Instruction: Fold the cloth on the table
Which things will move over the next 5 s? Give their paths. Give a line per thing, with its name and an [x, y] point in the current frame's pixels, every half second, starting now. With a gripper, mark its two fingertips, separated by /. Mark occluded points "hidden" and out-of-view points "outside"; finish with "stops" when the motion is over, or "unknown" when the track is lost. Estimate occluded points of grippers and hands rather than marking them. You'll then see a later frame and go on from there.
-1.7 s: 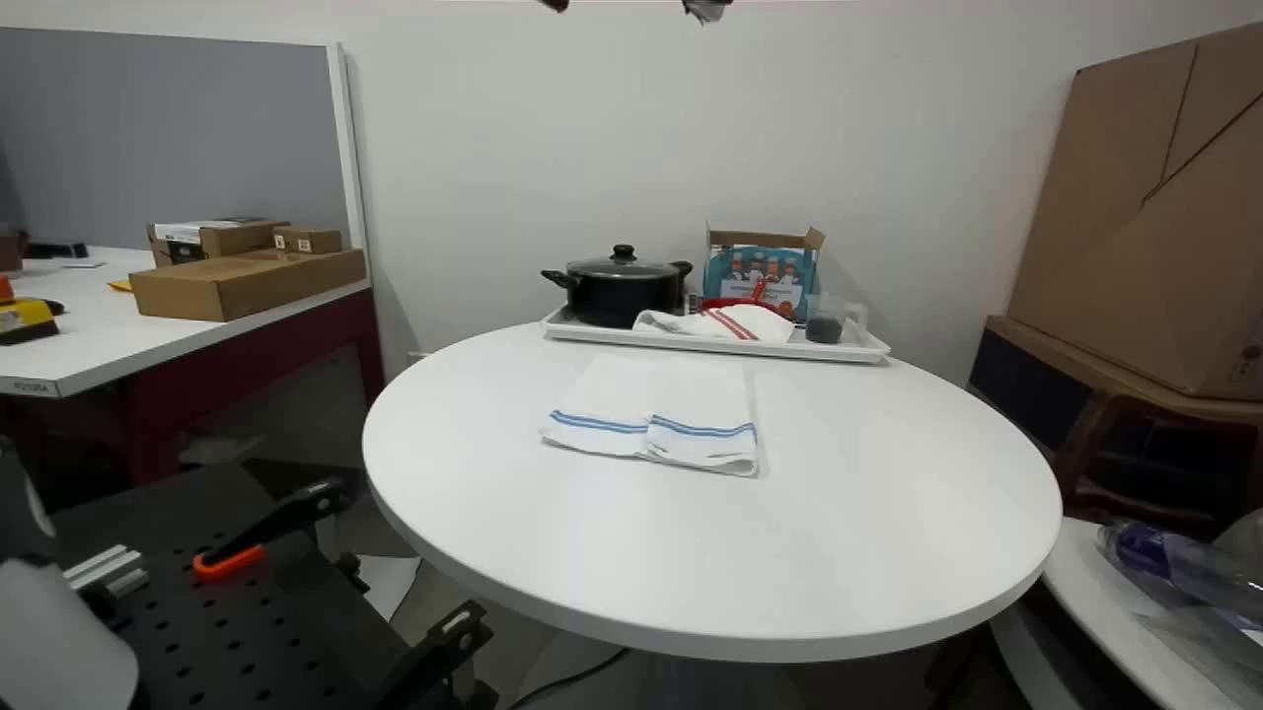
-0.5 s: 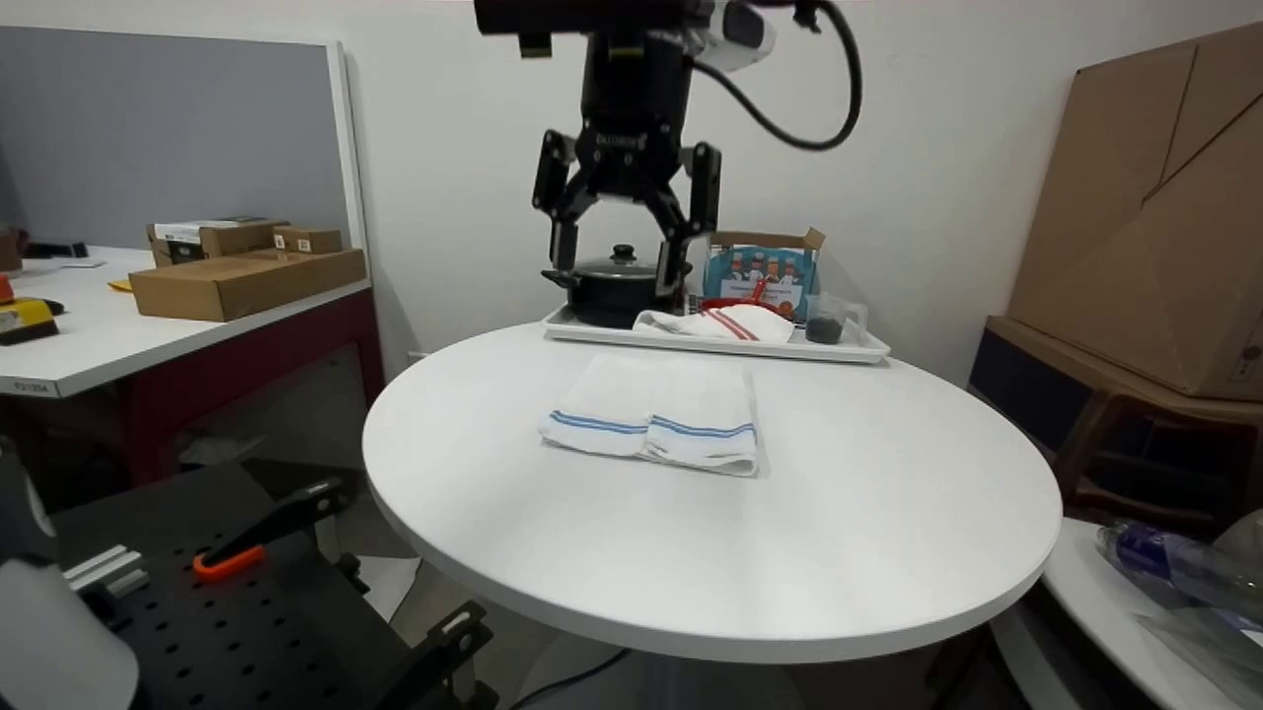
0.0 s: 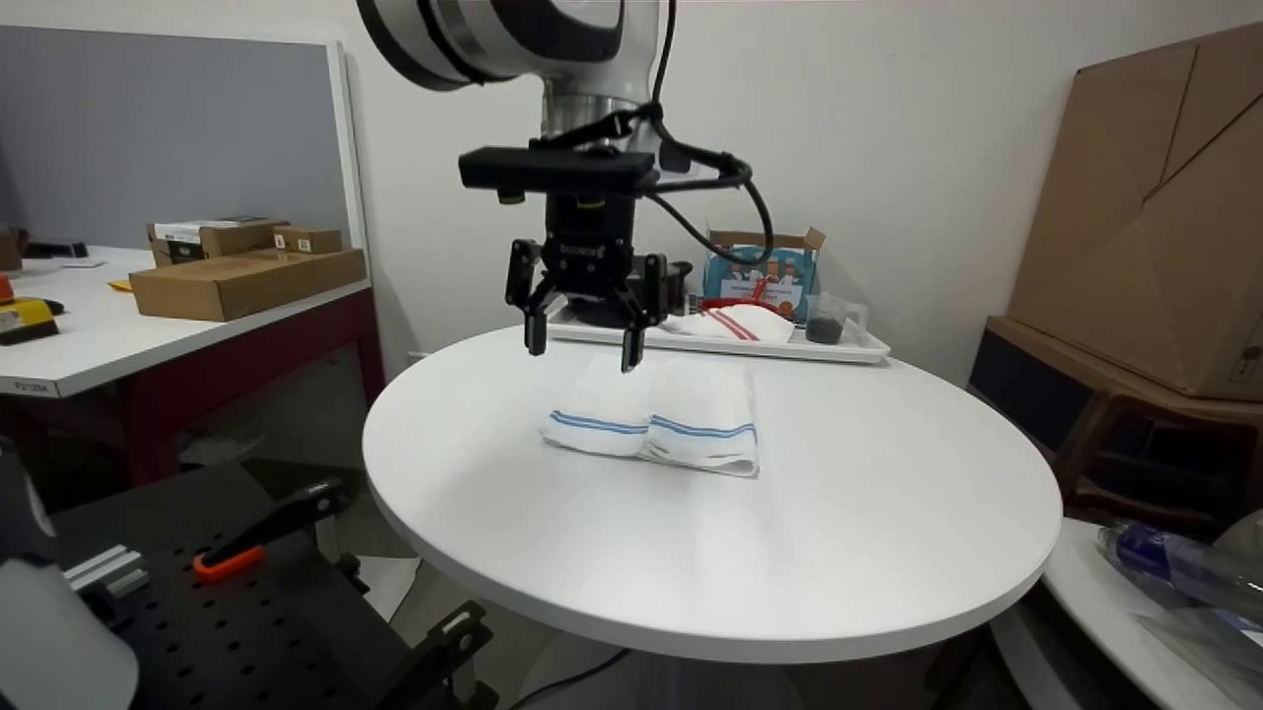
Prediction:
white cloth with blue stripes: [659, 410] [659, 410] [659, 410] [659, 410] [659, 410] [660, 410] [660, 410] [672, 408] [704, 427] [713, 410] [718, 387]
gripper: [627, 369]/[543, 355] [603, 378]/[524, 382] [602, 377]/[525, 394] [598, 392]/[525, 411] [594, 417]/[526, 435] [581, 433]/[550, 442] [572, 428]/[566, 430] [603, 395]/[597, 396] [679, 425]/[673, 423] [759, 391]/[752, 388] [747, 336]/[741, 333]

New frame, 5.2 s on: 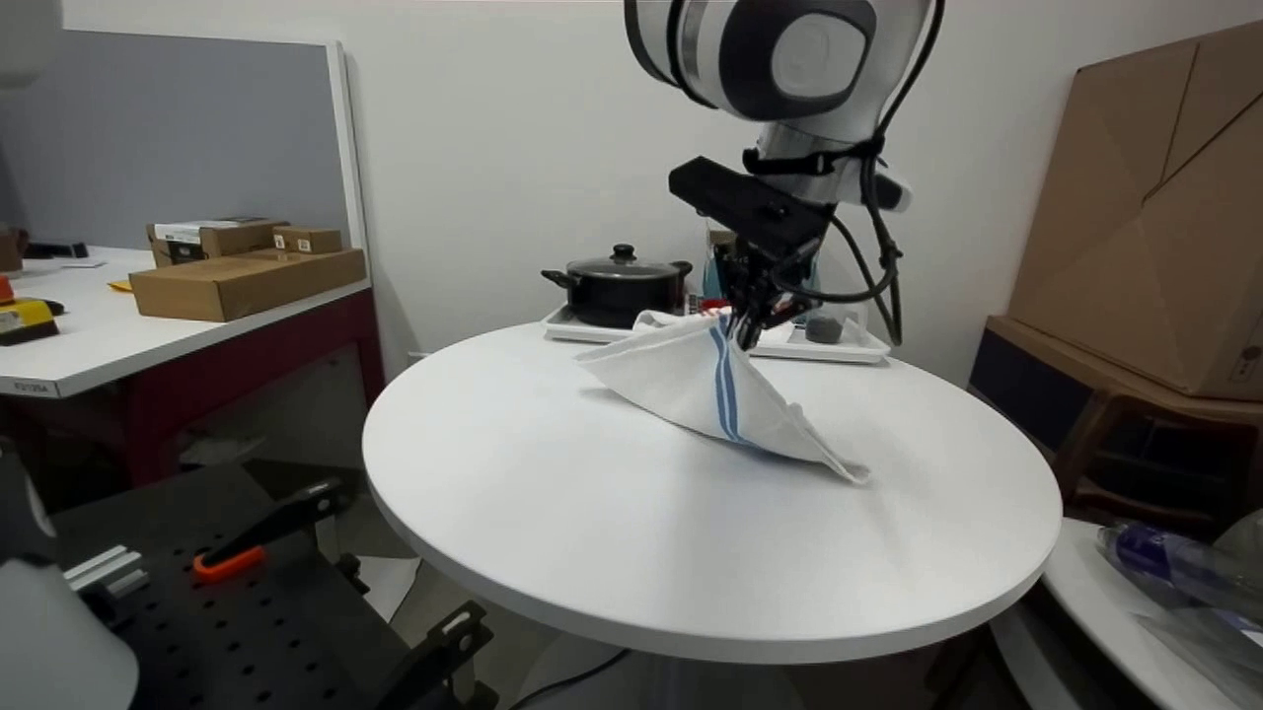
white cloth with blue stripes: [718, 391] [766, 453] [776, 467] [785, 469] [821, 492] [849, 499] stops
gripper: [742, 350]/[737, 346] [799, 427]/[795, 422] [823, 456]/[819, 450] [843, 452]/[838, 446] [900, 485]/[891, 480] [957, 486]/[949, 481] [1011, 495]/[966, 464] [1072, 464]/[996, 415] [879, 389]/[835, 341] [730, 414]/[709, 351] [692, 508]/[680, 431]

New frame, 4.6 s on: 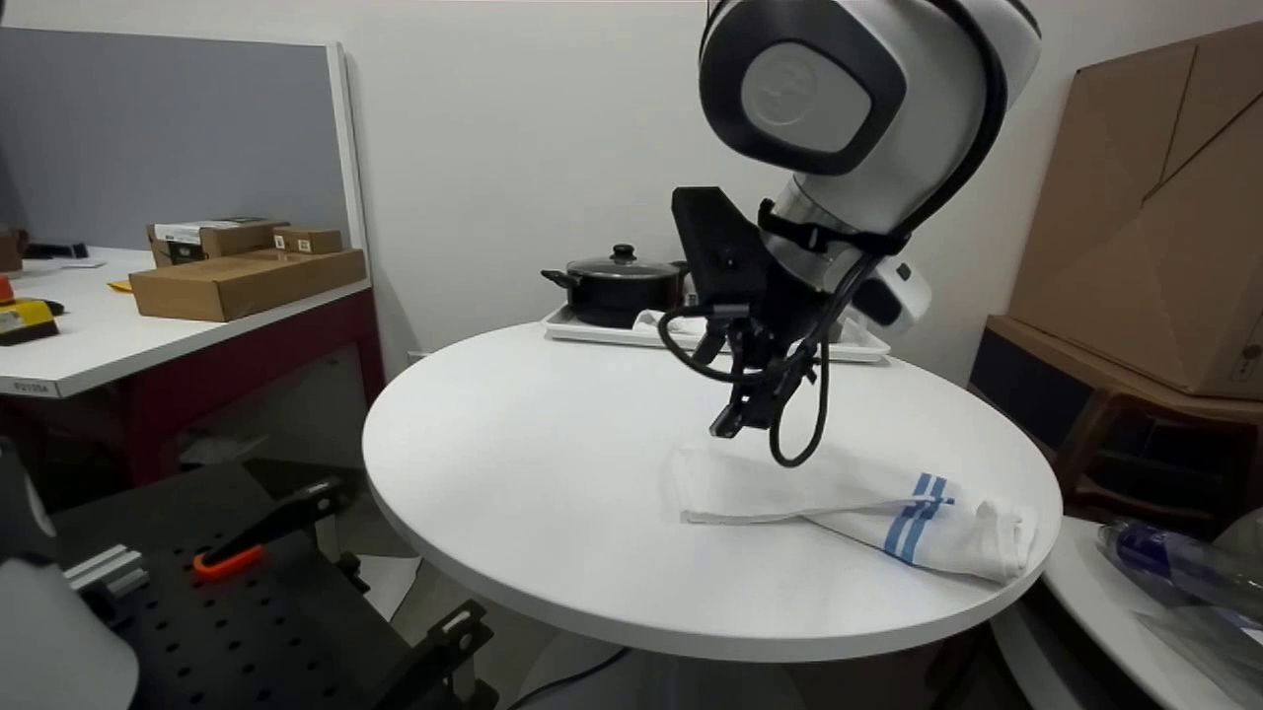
white cloth with blue stripes: [853, 503] [853, 503] [853, 503] [853, 503] [853, 503] [850, 505] [837, 501] [832, 497] stops
gripper: [717, 435]/[699, 368] [692, 515]/[680, 438] [704, 518]/[684, 446] [700, 535]/[679, 468] [691, 527]/[682, 497] [678, 505]/[677, 502] [652, 450]/[650, 445] [691, 415]/[689, 411] [709, 403]/[707, 400] [733, 390]/[730, 386] [732, 385]/[729, 382]

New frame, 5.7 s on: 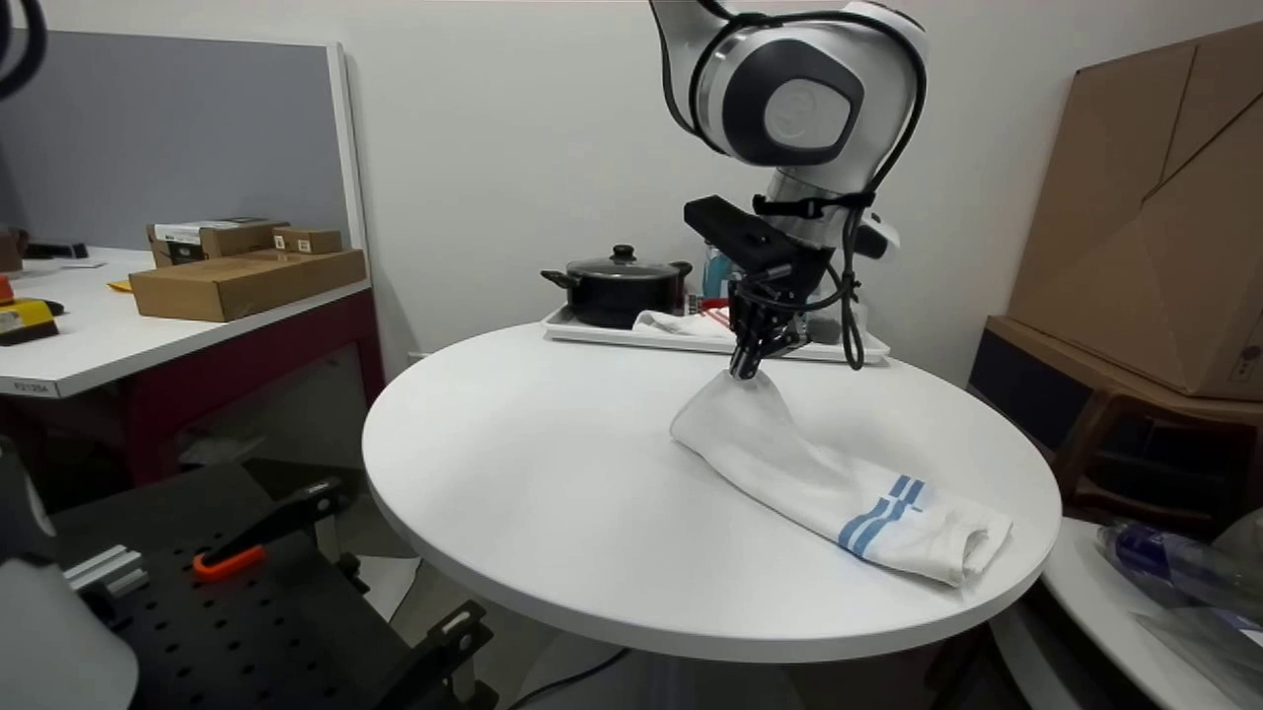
gripper: [740, 380]/[737, 376] [748, 376]/[728, 359] [747, 373]/[711, 340] [744, 381]/[714, 337] [851, 360]/[807, 306] [961, 408]/[881, 346] [1100, 408]/[964, 356] outside/[1082, 440] [1236, 607]/[1071, 504] [1087, 551]/[974, 473] [1012, 559]/[919, 486]

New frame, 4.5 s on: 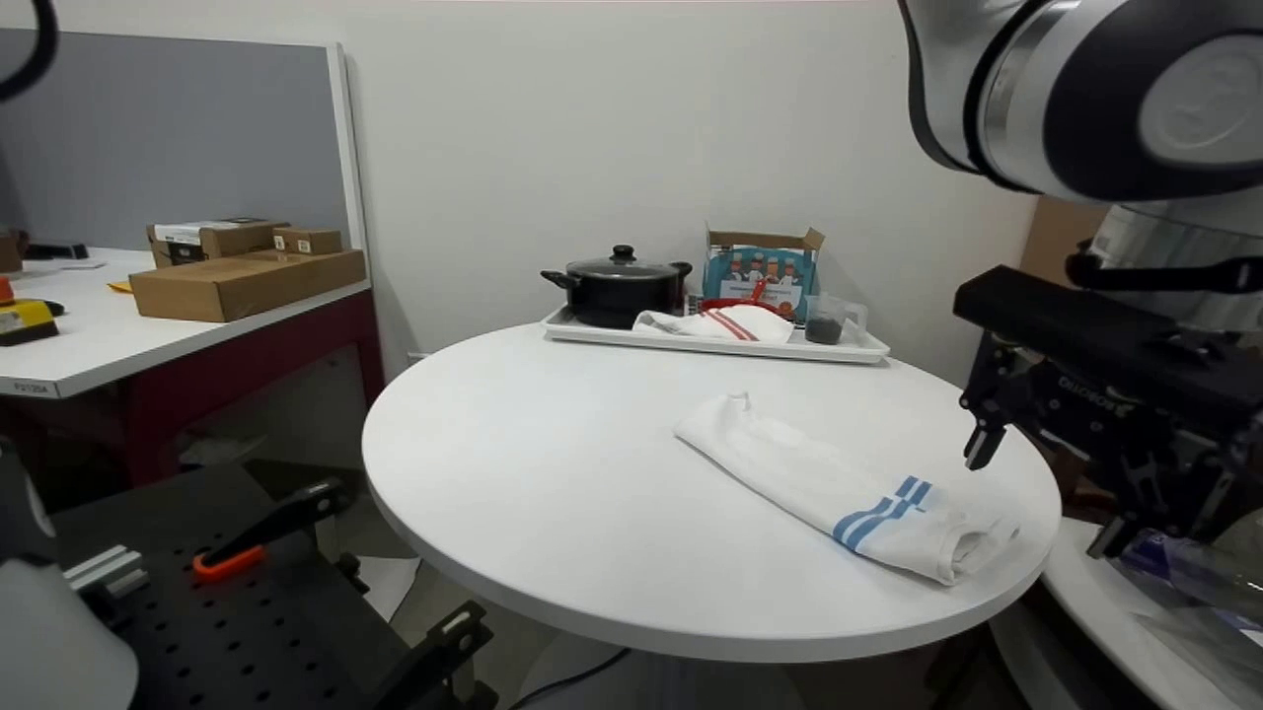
white cloth with blue stripes: [843, 489] [843, 489] [844, 489] [855, 492] [867, 495] [903, 489] [931, 462] [845, 419] [757, 391] [728, 391] [741, 399]
gripper: [1094, 554]/[979, 474] [1016, 557]/[922, 484] [975, 574]/[898, 508] [949, 557]/[921, 533] [947, 544]/[943, 540] [1011, 497]/[1007, 493] [1014, 413]/[1010, 410] [834, 356]/[832, 354] [713, 328]/[711, 326] [690, 339]/[688, 338] [737, 353]/[735, 351]

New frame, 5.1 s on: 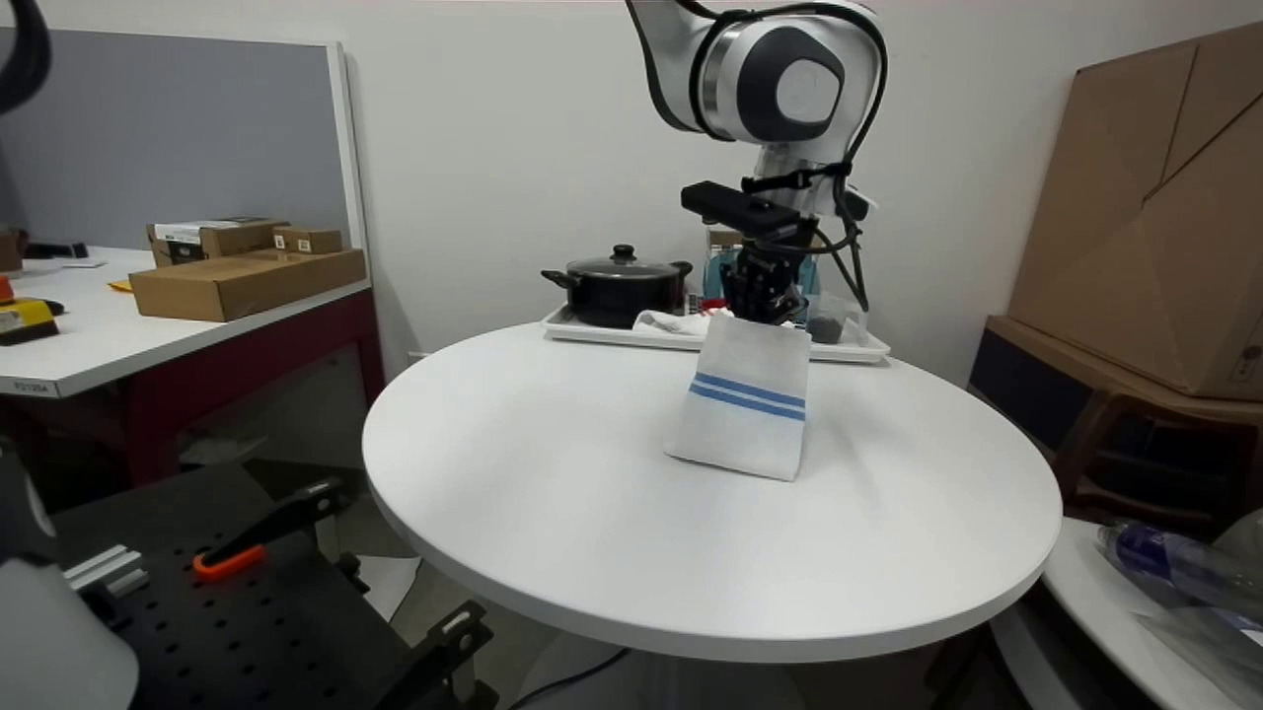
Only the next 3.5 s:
gripper: [742, 354]/[739, 353] [745, 357]/[742, 355] [762, 361]/[735, 344] [756, 306]/[707, 282] [658, 272]/[615, 248] [653, 216]/[618, 181] [627, 135]/[584, 110] [670, 49]/[609, 50]

